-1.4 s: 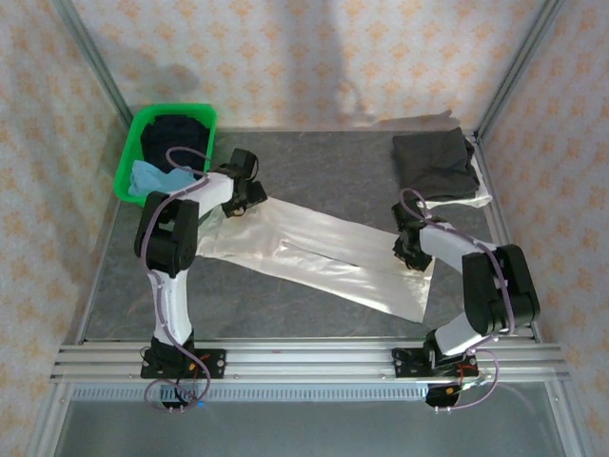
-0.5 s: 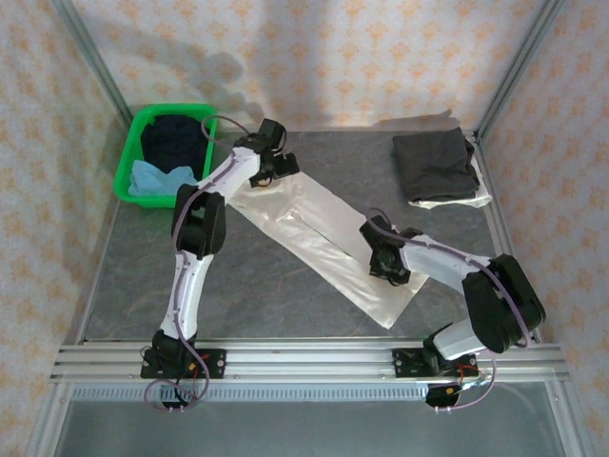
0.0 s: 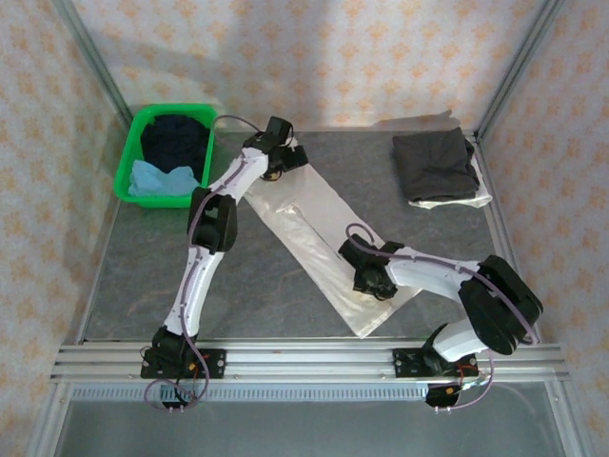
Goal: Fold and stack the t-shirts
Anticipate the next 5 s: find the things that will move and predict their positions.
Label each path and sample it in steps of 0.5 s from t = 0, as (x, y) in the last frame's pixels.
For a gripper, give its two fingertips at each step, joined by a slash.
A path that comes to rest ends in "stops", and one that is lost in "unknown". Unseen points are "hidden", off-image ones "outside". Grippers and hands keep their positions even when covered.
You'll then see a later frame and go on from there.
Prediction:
white t-shirt: (322, 235) (321, 236) (320, 236) (315, 235) (315, 229) (315, 224) (315, 224) (315, 224) (315, 224) (315, 212) (316, 200)
robot's left gripper: (275, 172)/(300, 162) (287, 163)/(312, 154) (263, 172)/(292, 164) (262, 190)/(290, 184) (282, 171)/(308, 166) (280, 175)/(307, 169) (243, 208)/(270, 203) (253, 299)/(278, 298) (268, 307)/(278, 306) (284, 298)/(284, 298) (286, 243)/(286, 243)
robot's right gripper: (365, 285)/(381, 288) (339, 271)/(357, 273) (339, 282)/(356, 283) (311, 288)/(328, 289) (314, 268)/(332, 269) (314, 293)/(332, 293) (357, 279)/(377, 283) (353, 301)/(370, 305) (357, 307)/(368, 310) (354, 298)/(354, 298) (359, 239)/(359, 239)

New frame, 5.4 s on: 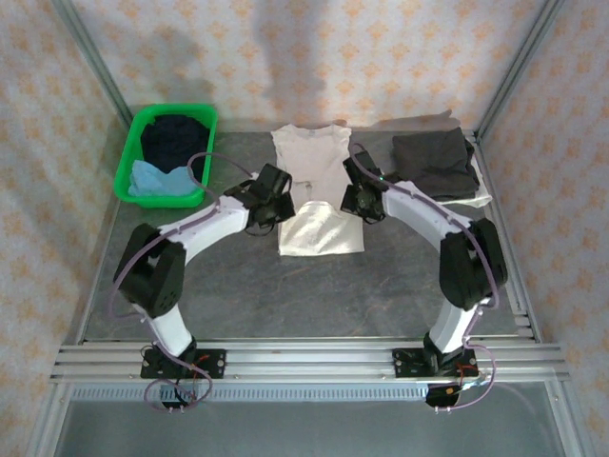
white t-shirt: (316, 191) (315, 187) (315, 185) (315, 185) (314, 185) (314, 185) (314, 185) (314, 185) (314, 185) (313, 192) (316, 218)
robot's left gripper: (284, 212)/(284, 212) (281, 194)/(281, 193) (281, 193)/(281, 193) (264, 198)/(281, 194) (281, 197)/(294, 196) (273, 200)/(285, 198) (286, 238)/(295, 237) (272, 231)/(285, 227) (280, 198)/(294, 195) (274, 198)/(285, 195) (255, 249)/(270, 247)
robot's right gripper: (356, 208)/(356, 208) (347, 187)/(347, 187) (351, 191)/(351, 191) (355, 195)/(366, 198) (342, 201)/(350, 203) (340, 209)/(349, 211) (336, 238)/(344, 240) (347, 236)/(355, 238) (339, 187)/(347, 189) (340, 191)/(348, 193) (346, 239)/(358, 241)

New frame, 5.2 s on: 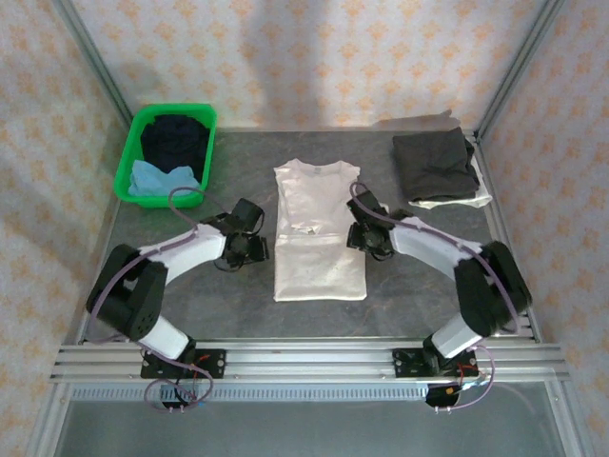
white t-shirt: (319, 232) (319, 232) (319, 232) (318, 228) (318, 209) (321, 191) (321, 181) (321, 180) (324, 180) (318, 194) (311, 206)
robot's left gripper: (246, 258)/(263, 255) (258, 300)/(277, 298) (274, 298)/(289, 296) (285, 292)/(285, 292) (284, 233)/(284, 233) (288, 163)/(288, 163) (283, 163)/(286, 161) (261, 169)/(281, 160) (275, 173)/(300, 169) (296, 211)/(315, 209) (286, 214)/(311, 207)
robot's right gripper: (356, 241)/(373, 244) (357, 283)/(375, 288) (351, 291)/(368, 296) (359, 290)/(359, 290) (355, 224)/(355, 224) (353, 159)/(353, 159) (343, 151)/(344, 151) (346, 158)/(362, 164) (339, 196)/(356, 199) (347, 184)/(362, 189) (353, 189)/(369, 195)

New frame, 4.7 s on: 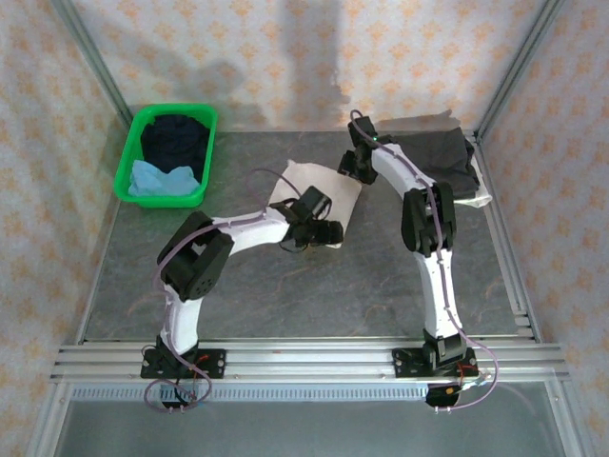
white t-shirt: (313, 203) (310, 208) (320, 207) (328, 212) (328, 214) (328, 209) (325, 218) (324, 218) (321, 224) (318, 229) (317, 231)
robot's left gripper: (313, 238)/(336, 236) (268, 188)/(289, 180) (275, 224)/(283, 222) (300, 235)/(323, 230) (299, 183)/(321, 180) (290, 218)/(310, 218) (277, 212)/(302, 209) (281, 195)/(304, 193) (280, 214)/(296, 211) (270, 224)/(291, 218) (274, 216)/(291, 212)
robot's right gripper: (345, 173)/(360, 178) (343, 203)/(358, 208) (345, 196)/(357, 200) (361, 183)/(380, 188) (347, 229)/(361, 237) (355, 204)/(367, 211) (363, 209)/(378, 215) (342, 240)/(360, 249) stops

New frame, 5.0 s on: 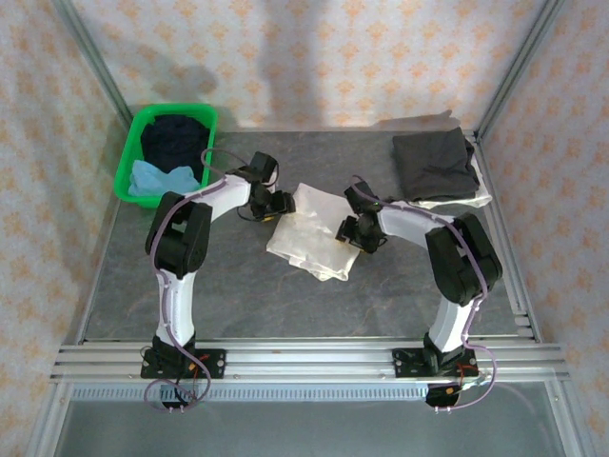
white t-shirt: (317, 231) (313, 228) (312, 227) (314, 226) (322, 225) (330, 223) (336, 221) (341, 219) (346, 218) (351, 217) (355, 216)
robot's left gripper: (274, 216)/(291, 212) (275, 216)/(289, 213) (274, 217)/(288, 213) (274, 217)/(287, 213) (269, 221)/(286, 216) (242, 218)/(267, 211) (233, 220)/(257, 214) (226, 220)/(251, 213) (224, 222)/(249, 216) stops
robot's right gripper: (342, 239)/(359, 246) (322, 218)/(338, 224) (331, 223)/(349, 229) (326, 224)/(336, 226) (333, 223)/(334, 223) (354, 221)/(356, 221) (356, 208)/(358, 208) (362, 207)/(364, 207) (359, 217)/(378, 219) (355, 220)/(370, 222) (370, 217)/(371, 217)

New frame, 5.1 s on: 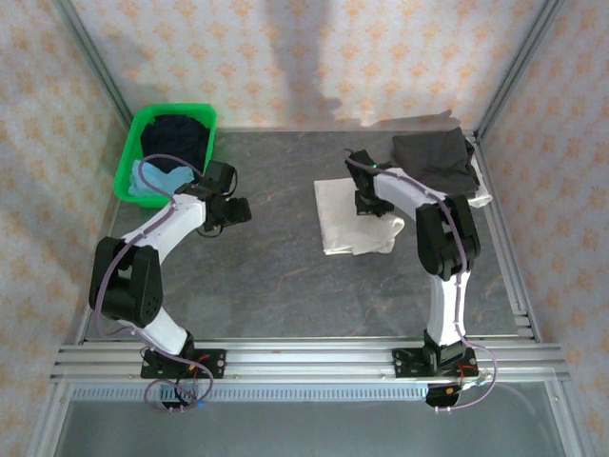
white t-shirt: (356, 216) (402, 166) (430, 147) (438, 157) stops
robot's left gripper: (219, 221)/(243, 215) (205, 216)/(230, 209) (205, 216)/(230, 209) (206, 217)/(231, 210) (207, 217)/(232, 210) (206, 217)/(233, 210) (206, 217)/(233, 210) (208, 218)/(234, 210) (209, 216)/(235, 208) (205, 215)/(236, 206) (204, 210)/(236, 200)
robot's right gripper: (377, 210)/(377, 210) (398, 149)/(399, 148) (434, 136)/(435, 136) (451, 148)/(457, 149) (463, 149)/(482, 151) (446, 150)/(462, 158) (441, 159)/(460, 171) (442, 137)/(459, 150) (442, 142)/(465, 157) (423, 165)/(443, 176) (428, 169)/(458, 184)

